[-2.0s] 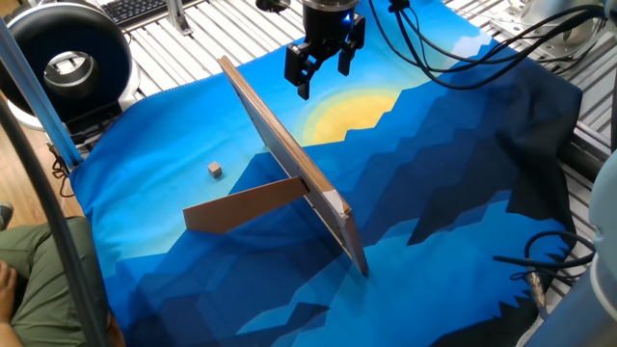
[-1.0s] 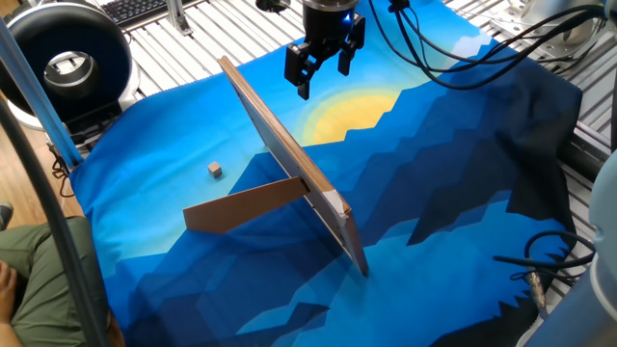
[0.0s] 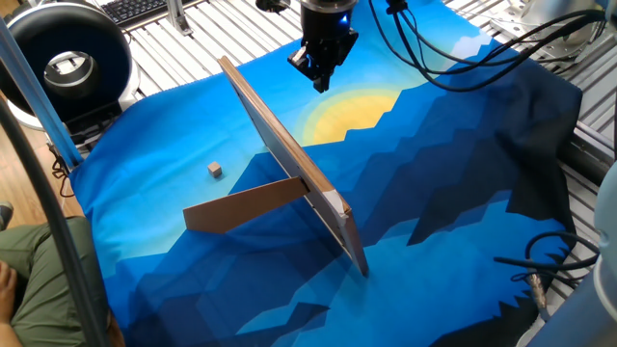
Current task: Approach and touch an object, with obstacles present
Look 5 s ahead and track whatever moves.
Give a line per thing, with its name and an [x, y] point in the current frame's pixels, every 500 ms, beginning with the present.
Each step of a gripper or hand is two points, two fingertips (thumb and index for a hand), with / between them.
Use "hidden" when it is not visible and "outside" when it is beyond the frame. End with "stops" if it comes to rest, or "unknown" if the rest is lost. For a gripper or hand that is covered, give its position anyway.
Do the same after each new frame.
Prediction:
human hand: [0, 274]/[3, 264] [0, 274]/[3, 264] [0, 273]/[3, 262] [0, 273]/[3, 262] [0, 273]/[3, 262] [0, 273]/[3, 262] [0, 273]/[3, 262] [0, 273]/[3, 263] [0, 274]/[3, 264] [0, 274]/[3, 264] [188, 246]/[246, 251]
gripper: [316, 89]/[316, 88] [315, 93]/[315, 93] [313, 102]/[313, 102] [312, 107]/[312, 107] [325, 113]/[325, 113] [341, 119]/[342, 119] [340, 125]/[340, 125] [337, 124]/[337, 124] [326, 118]/[326, 118] [332, 105]/[332, 105] [317, 91]/[318, 90]

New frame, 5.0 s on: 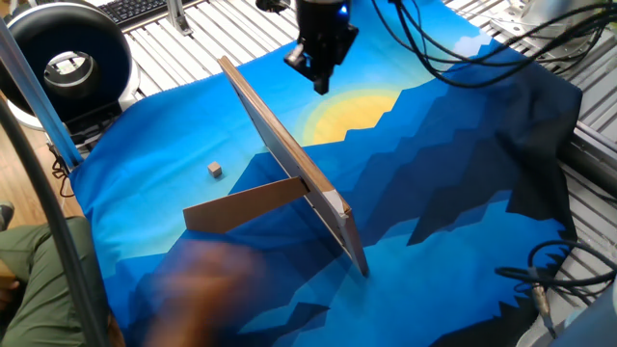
wooden picture frame with stand: [291, 176] [295, 170] [310, 160] [372, 128] [358, 129] [356, 120] [365, 113] [368, 118] [374, 114] [377, 110] [379, 113]
human hand: [188, 246]/[246, 251] [329, 224]/[372, 235] [355, 219]/[379, 225] [391, 198]/[414, 206] [389, 189]/[412, 191] [391, 178]/[415, 180] [402, 178]/[426, 180] [415, 176]/[440, 175] [415, 174]/[437, 173] [415, 174]/[435, 173] [412, 178]/[441, 175]
gripper: [317, 90]/[317, 90] [297, 81]/[297, 80] [294, 66]/[295, 65] [258, 66]/[259, 66] [223, 98]/[223, 98] [218, 112]/[218, 112] [223, 124]/[223, 124] [200, 137]/[201, 136] [192, 148]/[193, 148] [203, 150]/[203, 150] [207, 156]/[208, 156]

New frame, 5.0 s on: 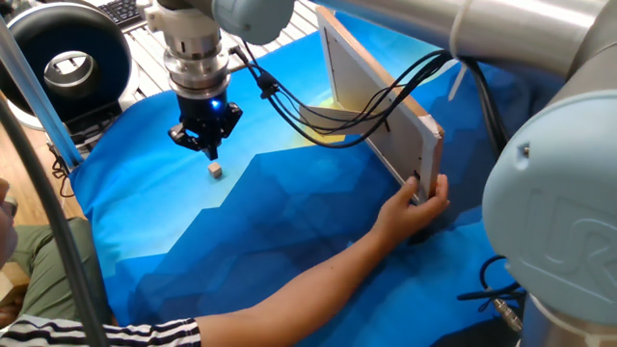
small wooden cube: [215, 170] [215, 170] [215, 170] [215, 170] [215, 170] [219, 168] [226, 162] [228, 161] [228, 161] [228, 161] hidden
human hand: [412, 178]/[441, 175] [416, 191]/[447, 199] [313, 218]/[331, 221] [269, 231]/[281, 229] [268, 231]/[281, 229] [268, 231]/[281, 229] [268, 231]/[281, 229] [268, 231]/[281, 229] [267, 230]/[281, 227] [229, 178]/[247, 164] [223, 159]/[231, 148]
gripper: [207, 156]/[208, 156] [203, 159]/[204, 159] [202, 165]/[203, 165] [202, 169]/[203, 168] [202, 171]/[202, 171] [207, 168]/[207, 168] [214, 164]/[215, 164] [217, 155]/[217, 155] [236, 126]/[237, 126] [257, 105]/[257, 105] [234, 101]/[235, 100]

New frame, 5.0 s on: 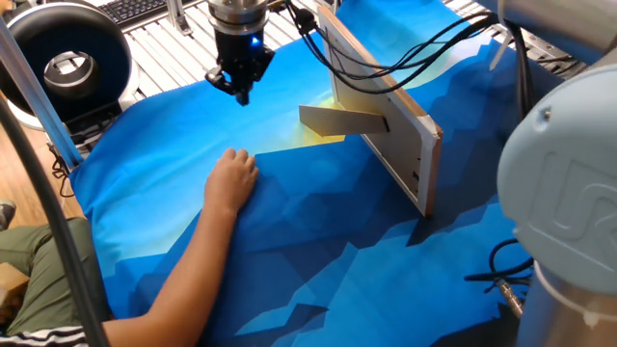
human hand: [223, 159]/[231, 148] [224, 158]/[233, 147] [10, 272]/[34, 255] [0, 270]/[12, 267] [0, 263]/[18, 269] [0, 261]/[19, 268] [0, 261]/[19, 268] [8, 258]/[29, 262] [46, 239]/[75, 234] [85, 221]/[122, 205] [108, 210]/[149, 188]
gripper: [238, 103]/[239, 102] [241, 99]/[241, 98] [273, 78]/[274, 78] [295, 52]/[295, 52] [290, 46]/[290, 46] [277, 52]/[277, 52] [247, 65]/[247, 65] [254, 69]/[254, 69] [254, 64]/[254, 63] [279, 37]/[279, 37] [294, 25]/[295, 24]

